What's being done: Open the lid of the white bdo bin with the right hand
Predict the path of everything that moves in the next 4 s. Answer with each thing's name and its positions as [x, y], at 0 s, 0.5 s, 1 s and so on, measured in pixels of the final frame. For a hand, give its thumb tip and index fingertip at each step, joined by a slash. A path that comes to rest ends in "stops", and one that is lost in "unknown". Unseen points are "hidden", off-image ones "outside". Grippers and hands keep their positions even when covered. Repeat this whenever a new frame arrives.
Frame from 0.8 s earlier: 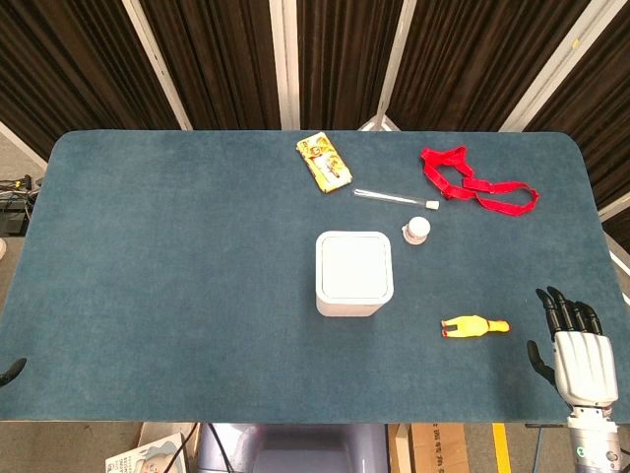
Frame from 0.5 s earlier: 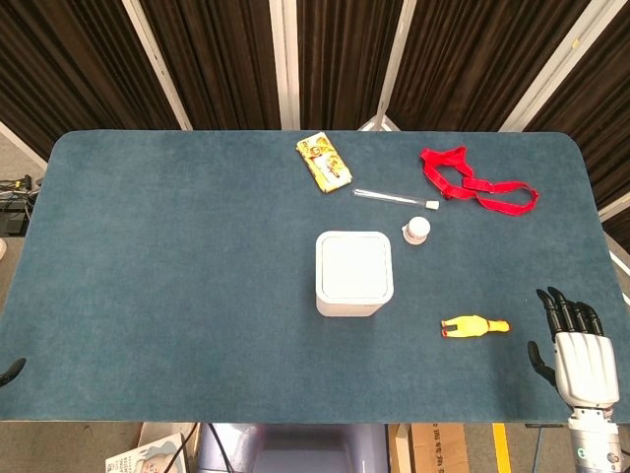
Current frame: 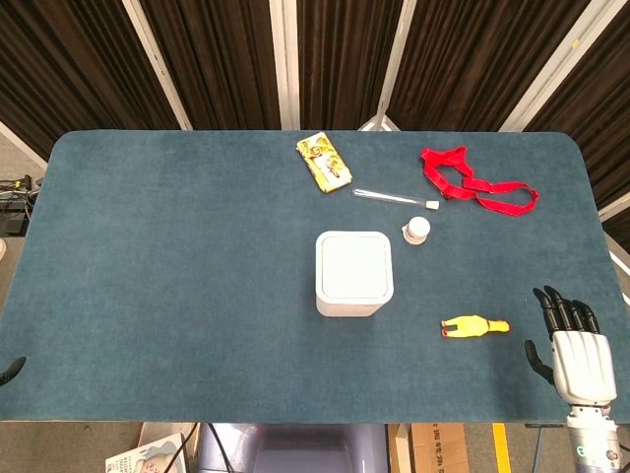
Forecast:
right robot hand: [528, 341]/[535, 289] [508, 346]/[509, 294] [489, 318]/[470, 275] [449, 314]/[423, 273] [419, 309]/[392, 275] [403, 310]/[374, 280] [395, 318]/[365, 288] [394, 318]/[364, 288] [417, 298]/[396, 258]

